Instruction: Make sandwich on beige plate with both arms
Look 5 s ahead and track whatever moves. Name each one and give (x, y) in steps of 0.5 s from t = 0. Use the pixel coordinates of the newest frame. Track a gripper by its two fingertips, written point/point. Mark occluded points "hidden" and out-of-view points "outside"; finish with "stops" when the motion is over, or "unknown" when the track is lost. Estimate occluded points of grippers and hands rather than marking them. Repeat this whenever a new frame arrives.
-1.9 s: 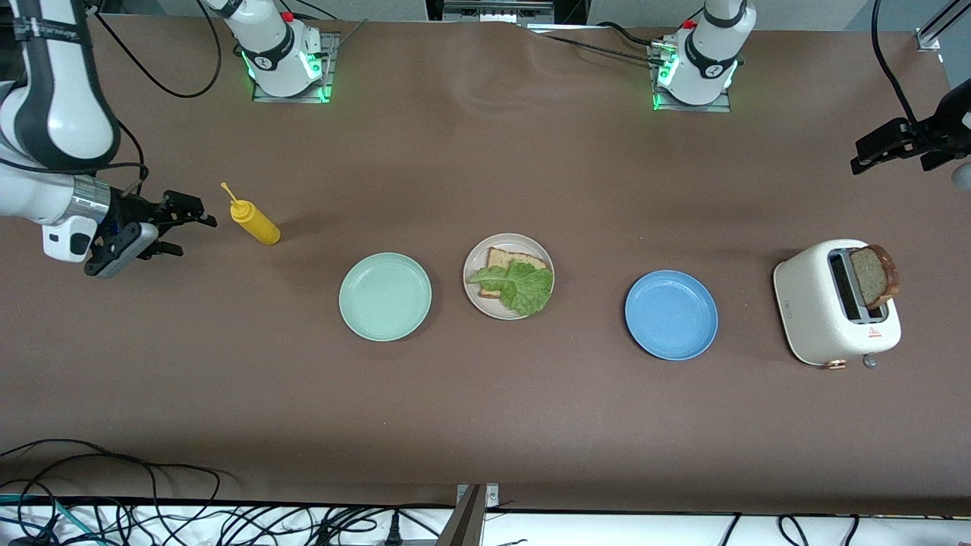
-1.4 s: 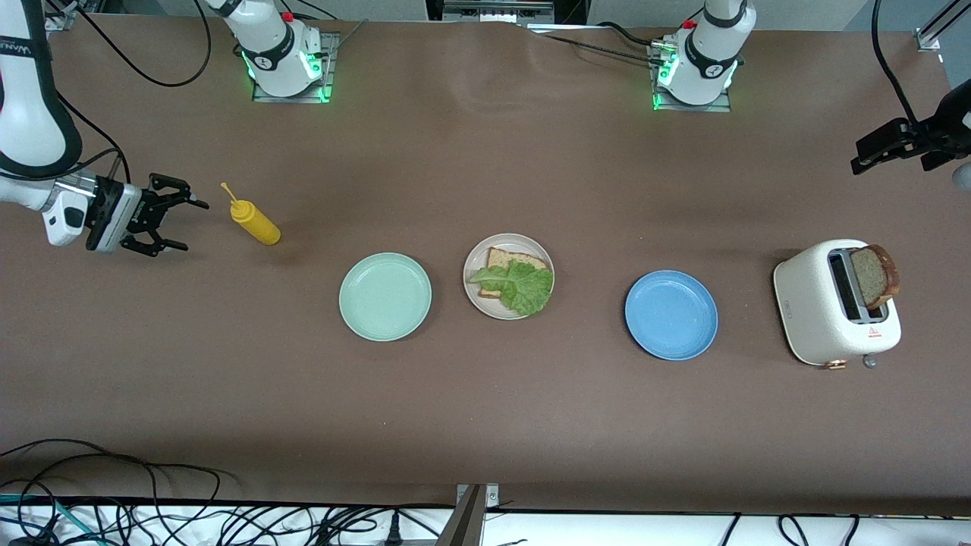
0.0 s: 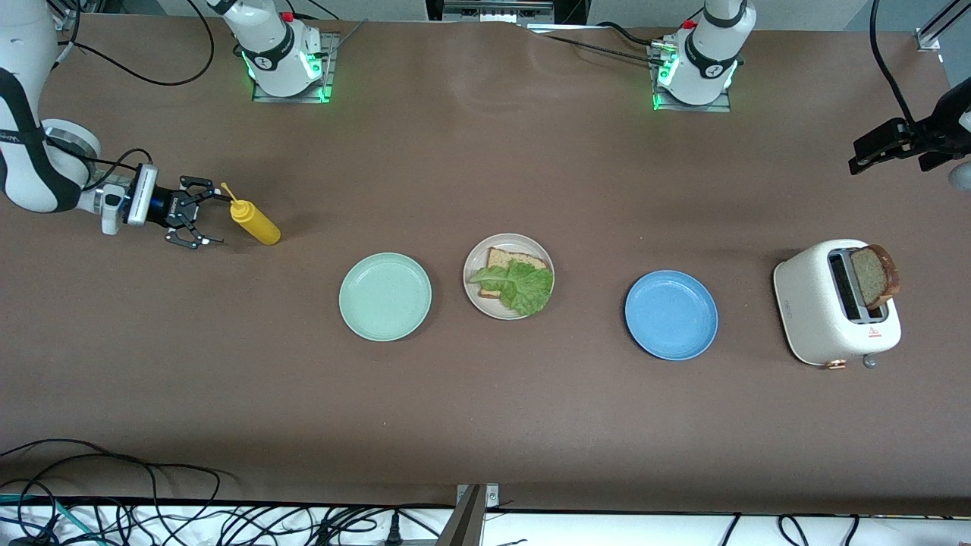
yellow mustard bottle: (255, 221) (255, 222) (255, 223) (252, 233) (247, 256) (269, 274) (349, 273) (407, 262) (420, 259) stops
robot's left gripper: (854, 167)/(919, 164) (854, 167)/(919, 165) (854, 168)/(919, 165) (853, 168)/(918, 165) (853, 168)/(918, 165) (853, 168)/(918, 165) (852, 168)/(917, 165) (855, 168)/(920, 165) (872, 173)/(935, 167) stops
robot's right gripper: (223, 239)/(232, 202) (241, 244)/(250, 206) (255, 246)/(262, 208) (266, 240)/(270, 223) (260, 260)/(261, 256) (281, 283)/(281, 278) (341, 284)/(342, 280) (407, 263)/(408, 260) (421, 268)/(422, 265) (411, 267)/(411, 264) (410, 269)/(410, 267)

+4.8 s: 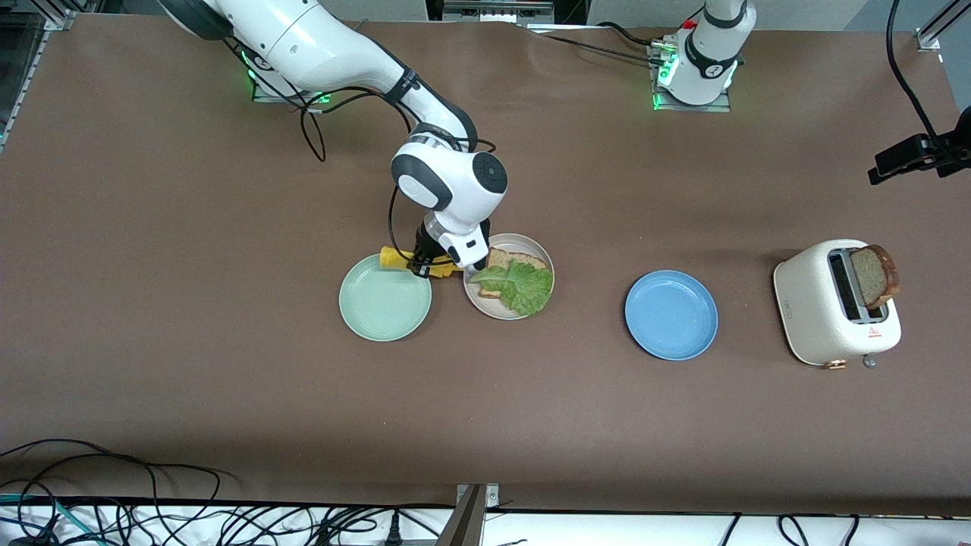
yellow mustard bottle: (417, 262) (417, 265) (392, 270) (338, 273) (281, 268) (241, 250) (233, 239) (248, 234) (254, 233) stops
bread slice: (872, 278) (872, 278) (872, 278) (872, 278) (872, 278) (872, 278) (870, 278) (870, 276) (882, 268) (898, 257) (895, 248)
robot's left gripper: (873, 177)/(936, 171) (872, 179)/(935, 173) (857, 200)/(916, 193) (867, 222)/(925, 212) (870, 266)/(922, 256) (865, 282)/(913, 272) (872, 280)/(898, 274) (881, 278)/(887, 276) (915, 259)/(920, 258) (947, 232)/(952, 232) (931, 235)/(937, 234)
robot's right gripper: (410, 269)/(410, 267) (410, 269)/(410, 267) (390, 275)/(391, 273) (332, 271)/(333, 269) (272, 270)/(273, 269) (247, 260)/(247, 258) (245, 242)/(245, 241) (262, 239)/(262, 238) (266, 238)/(266, 236) (268, 242)/(269, 230) (258, 252)/(263, 219)

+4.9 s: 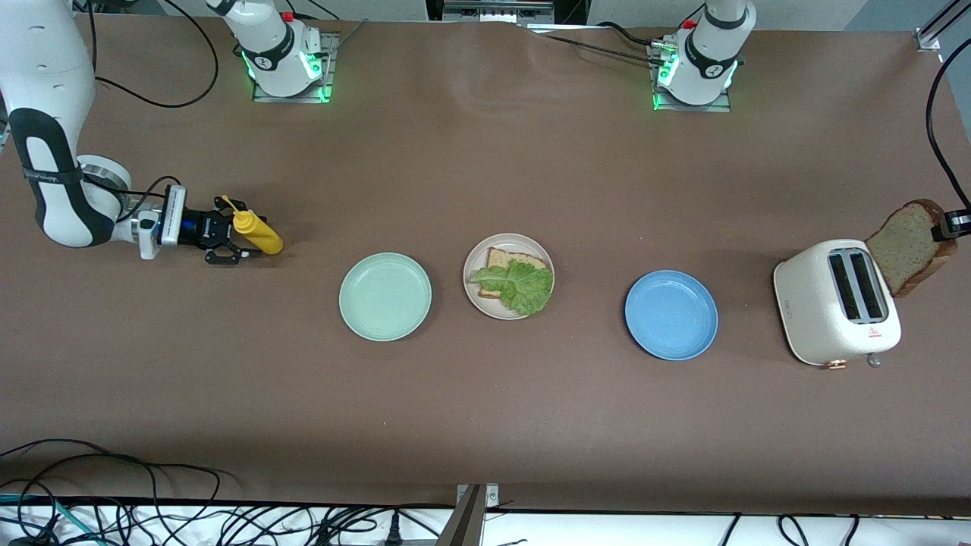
bread slice: (910, 247) (821, 251) (733, 253) (645, 253) (529, 250) (485, 251) (493, 259) (501, 268) stops
robot's left gripper: (936, 234)/(941, 233) (870, 242)/(874, 242) (752, 243)/(756, 243) (666, 245)/(669, 244) (553, 249)/(555, 248) (504, 249)/(506, 248) (511, 258)/(514, 258) (519, 269)/(525, 267) (554, 287)/(578, 279) (619, 279)/(655, 282) (732, 269)/(781, 276)
robot's right gripper: (262, 250)/(266, 221) (234, 251)/(240, 213) (185, 257)/(189, 217) (119, 256)/(134, 216) (79, 235)/(124, 212) (56, 207)/(114, 206) (46, 197)/(103, 205) stops

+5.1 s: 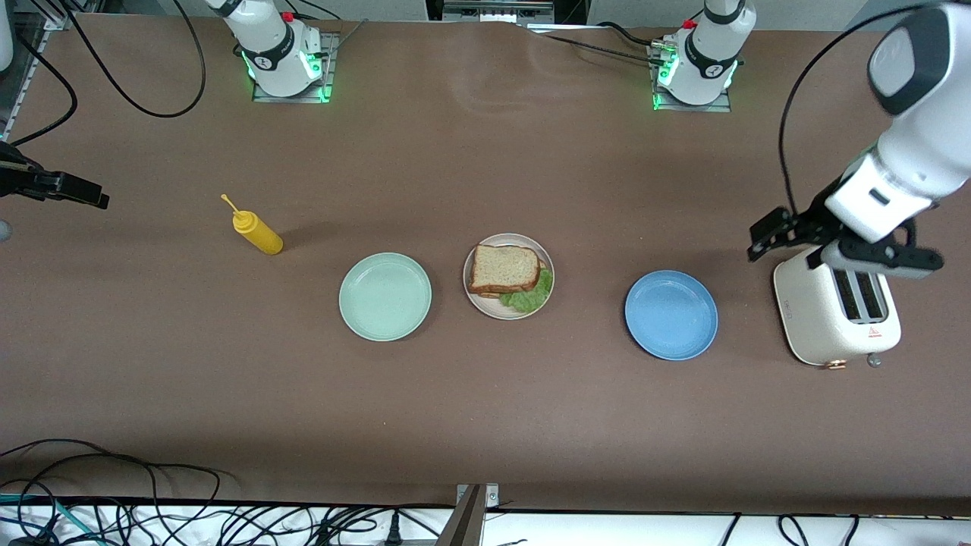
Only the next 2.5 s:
robot's left gripper: (751, 256)/(805, 263) (817, 180)/(884, 185) (834, 159)/(901, 161) stops

